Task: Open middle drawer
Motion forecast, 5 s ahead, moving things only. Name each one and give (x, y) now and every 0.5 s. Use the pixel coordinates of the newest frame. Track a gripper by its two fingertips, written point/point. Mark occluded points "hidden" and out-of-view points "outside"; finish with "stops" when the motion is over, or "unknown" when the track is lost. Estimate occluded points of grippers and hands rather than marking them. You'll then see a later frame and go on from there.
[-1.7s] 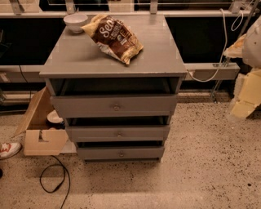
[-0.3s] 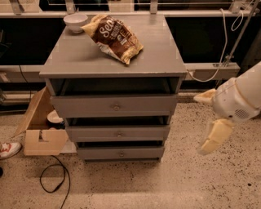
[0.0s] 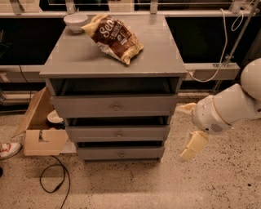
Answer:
robot gripper: (177, 109)/(180, 160) (176, 111)/(179, 162) (167, 122)/(172, 168) (157, 132)/(163, 172) (147, 132)/(150, 169) (147, 132)/(150, 168) (148, 130)/(150, 163) (149, 126)/(151, 158) (149, 122)/(150, 153) (147, 122)/(148, 149) (146, 124)/(147, 141)

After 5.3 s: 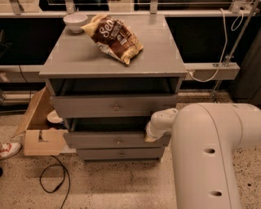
gray wooden drawer: (117, 133) (117, 136) (117, 138) (117, 137) (117, 136) (117, 135) (117, 135) (117, 141) (117, 143) stops
robot gripper: (146, 129)/(147, 141) (146, 135)/(147, 146) (146, 137)/(148, 148) (146, 136)/(147, 147) (146, 131)/(149, 153) (147, 128)/(151, 160) (147, 132)/(151, 160) (147, 143)/(150, 159) (148, 148)/(151, 161) (149, 150)/(151, 163) (149, 151)/(152, 165)

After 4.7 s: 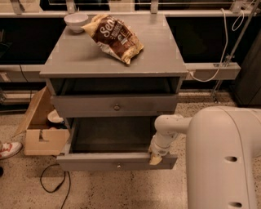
robot gripper: (149, 151)/(152, 164) (149, 152)/(152, 165) (149, 152)/(152, 165) (150, 153)/(152, 166) (151, 154)/(153, 170) (151, 151)/(159, 179) (152, 152)/(160, 181) (153, 155)/(159, 178) (155, 156)/(158, 169) stops

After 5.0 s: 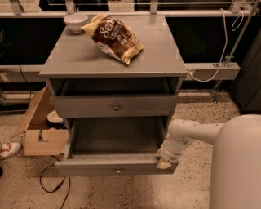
robot gripper: (156, 156)/(159, 167) (156, 156)/(159, 167) (156, 156)/(159, 168) (156, 156)/(160, 172) (158, 155)/(164, 183) (159, 154)/(165, 187) (159, 155)/(163, 177) (159, 155)/(161, 170) (159, 156)/(161, 169) (159, 156)/(161, 170) (159, 156)/(164, 180)

